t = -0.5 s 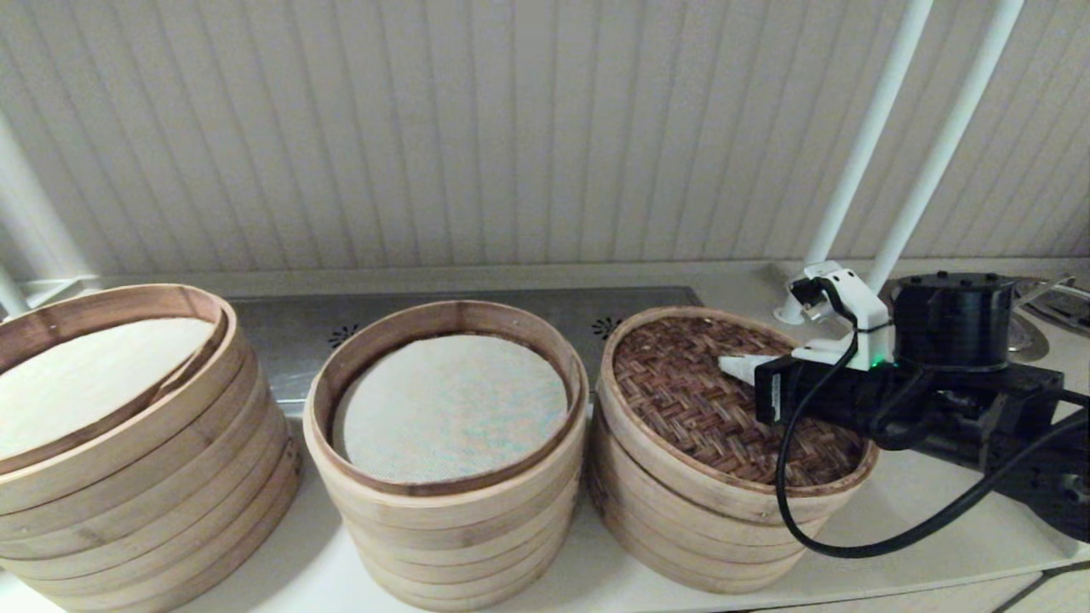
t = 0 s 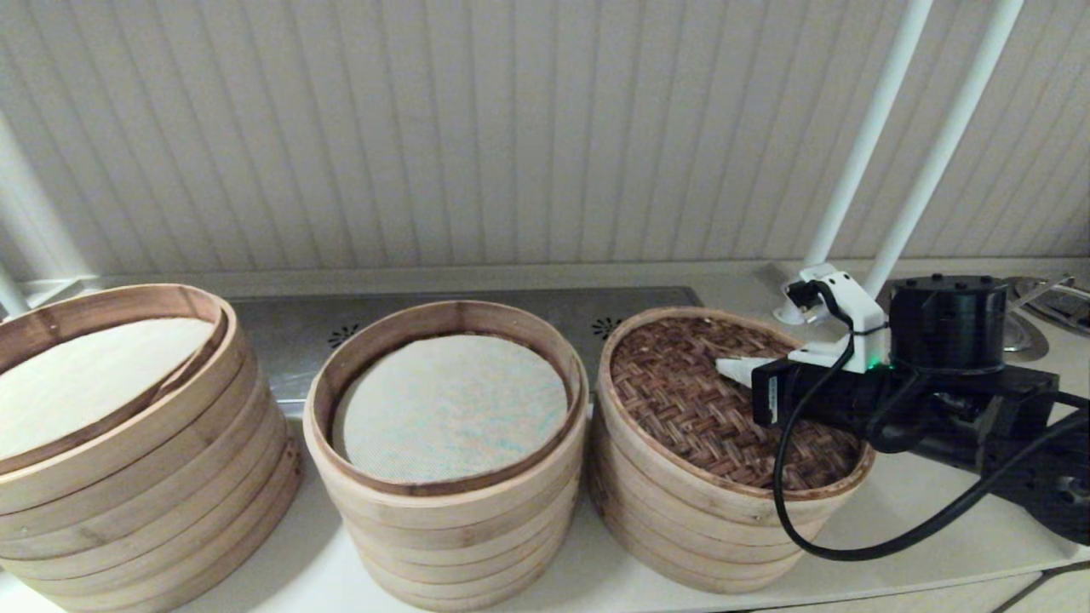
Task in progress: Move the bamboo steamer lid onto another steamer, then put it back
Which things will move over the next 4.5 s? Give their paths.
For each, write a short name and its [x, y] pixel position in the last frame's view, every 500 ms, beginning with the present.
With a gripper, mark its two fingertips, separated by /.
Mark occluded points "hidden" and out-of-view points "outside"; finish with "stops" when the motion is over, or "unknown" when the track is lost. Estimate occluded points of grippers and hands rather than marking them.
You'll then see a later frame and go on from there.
robot's right gripper: [728, 368]/[730, 367] [724, 371]/[727, 370] [720, 367]/[723, 366] [718, 381]/[736, 375] [749, 351]/[797, 336] [974, 366]/[978, 365] [1063, 585]/[1067, 585] outside outside outside

